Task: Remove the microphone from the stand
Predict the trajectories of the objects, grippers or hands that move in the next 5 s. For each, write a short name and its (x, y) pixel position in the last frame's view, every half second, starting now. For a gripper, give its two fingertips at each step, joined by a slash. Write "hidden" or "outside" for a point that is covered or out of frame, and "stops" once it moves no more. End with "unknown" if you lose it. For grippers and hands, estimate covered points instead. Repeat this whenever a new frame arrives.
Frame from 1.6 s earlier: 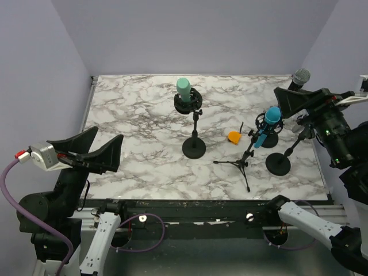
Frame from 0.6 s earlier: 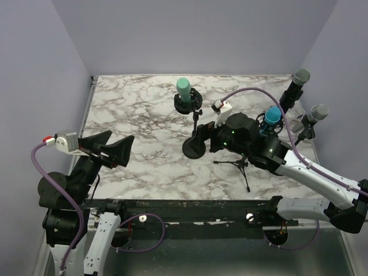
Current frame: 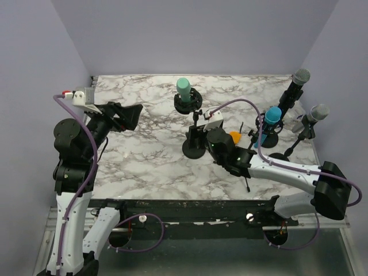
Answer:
mint green microphone: (186, 95) (182, 96) (179, 97) (175, 98) (166, 108) (164, 111) (164, 110) (162, 106) (151, 101) (119, 113) (112, 155)
black round-base stand with shock mount: (193, 127) (191, 127) (189, 128) (187, 128) (177, 138) (175, 140) stops
robot's left gripper: (121, 102)/(141, 104) (122, 108)/(143, 111) (123, 106)/(143, 110) (130, 108)/(150, 113) (138, 124)/(156, 132) (149, 112)/(171, 120) (153, 103)/(172, 110) (161, 101)/(170, 105) (153, 87)/(163, 91) (116, 109)/(127, 111) (106, 145)/(115, 142)
robot's right gripper: (187, 132)/(205, 128) (189, 131)/(200, 129) (189, 130)/(194, 128) (186, 131)/(189, 129) (176, 141)/(179, 139) (175, 143)/(177, 140) stops

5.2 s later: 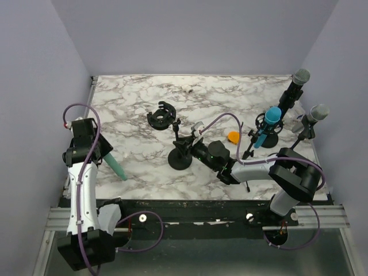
mint green microphone: (109, 159) (115, 154) (134, 119) (145, 112) (152, 114) (154, 114) stops
robot's left gripper: (102, 153)/(109, 147) (107, 150)/(111, 143) (129, 126)/(132, 120) (141, 113)/(144, 107) (148, 115)/(151, 110) (147, 117)/(152, 108) (146, 120)/(153, 106) (143, 110)/(153, 93) (124, 129)/(136, 117) (146, 138)/(154, 133) (149, 142)/(158, 138)
robot's right gripper: (173, 142)/(176, 139) (173, 142)/(176, 139) (173, 142)/(176, 139) (174, 142)/(177, 140) (174, 143)/(177, 140) (175, 143)/(178, 140) (175, 143)/(178, 140) (175, 143)/(178, 140) (175, 143)/(178, 140) (173, 138)/(176, 137) (163, 149)/(174, 145)

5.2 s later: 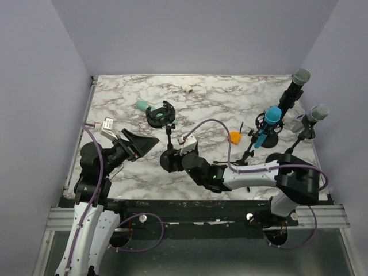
black round-base stand with shock mount: (168, 140) (168, 140) (168, 140) (168, 140) (168, 141) (168, 143) (167, 146) stops
robot's left gripper: (150, 143)/(159, 139) (147, 142)/(158, 140) (147, 142)/(158, 140) (147, 142)/(158, 141) (147, 144)/(158, 142) (148, 145)/(159, 143) (148, 147)/(159, 145) (151, 151)/(162, 148) (160, 156)/(171, 151) (168, 160)/(183, 157) (164, 154)/(178, 153)
robot's right gripper: (165, 157)/(181, 149) (163, 143)/(181, 134) (166, 135)/(179, 131) (166, 125)/(180, 124) (165, 124)/(177, 124) (166, 127)/(177, 127) (167, 136)/(179, 135) (166, 137)/(181, 135) (179, 148)/(192, 138) (181, 153)/(192, 141) (185, 158)/(193, 147)

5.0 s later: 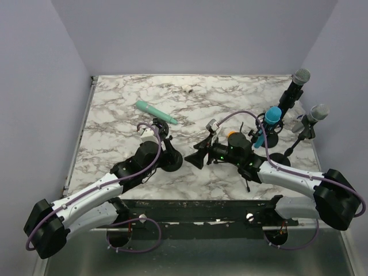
black round-base stand with shock mount: (168, 147) (167, 146) (167, 144) (167, 144) (153, 141) (139, 139) (121, 136) (104, 126) (100, 121) stops
robot's left gripper: (164, 154)/(178, 153) (164, 149)/(175, 149) (162, 148)/(175, 147) (161, 144)/(174, 144) (167, 139)/(172, 139) (162, 140)/(166, 140) (119, 130)/(123, 128) (102, 118)/(106, 115) (98, 116)/(102, 112) (98, 121)/(112, 105) (114, 116)/(127, 100)
robot's right gripper: (185, 158)/(193, 147) (188, 155)/(194, 147) (189, 154)/(194, 147) (189, 155)/(194, 147) (189, 156)/(195, 148) (189, 155)/(195, 148) (189, 155)/(195, 148) (190, 155)/(195, 148) (190, 156)/(195, 149) (179, 157)/(187, 146) (187, 163)/(202, 154)

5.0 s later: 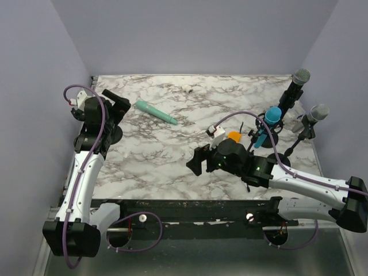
blue microphone: (267, 126) (267, 126) (265, 125) (265, 125) (265, 125) (265, 125) (241, 125) (212, 125) (200, 129) stops
black tripod stand with shock mount: (251, 148) (251, 148) (250, 148) (250, 148) (250, 148) (250, 148) (231, 148) (209, 149) (202, 152) stops
robot's left gripper: (114, 116)/(127, 100) (134, 109)/(147, 98) (135, 109)/(147, 98) (136, 109)/(148, 99) (137, 109)/(148, 99) (138, 109)/(149, 99) (139, 109)/(151, 100) (157, 119)/(171, 118) (177, 127)/(192, 133) (188, 112)/(211, 120) (190, 115)/(209, 123)
robot's right gripper: (187, 163)/(203, 154) (212, 155)/(231, 153) (223, 150)/(243, 150) (222, 151)/(242, 150) (236, 148)/(254, 150) (240, 145)/(249, 146) (231, 141)/(234, 140) (200, 149)/(202, 148) (198, 163)/(206, 154) (205, 159)/(217, 150) (203, 160)/(215, 151)

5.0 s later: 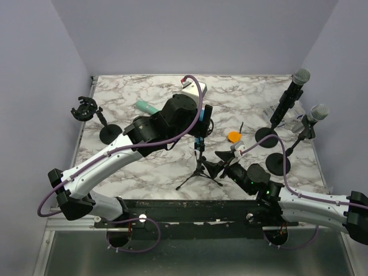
blue microphone: (201, 126) (203, 125) (204, 121) (198, 111) (186, 104) (159, 110) (144, 121) (149, 131) (148, 129) (145, 128) (146, 126)
robot's left gripper: (190, 115)/(209, 123) (197, 118)/(209, 122) (199, 113)/(210, 118) (195, 105)/(207, 110) (176, 95)/(189, 100) (129, 100)/(143, 102) (137, 116)/(148, 114) (142, 126)/(149, 120) (136, 120)/(141, 113) (134, 125)/(138, 117) (132, 125)/(137, 116)

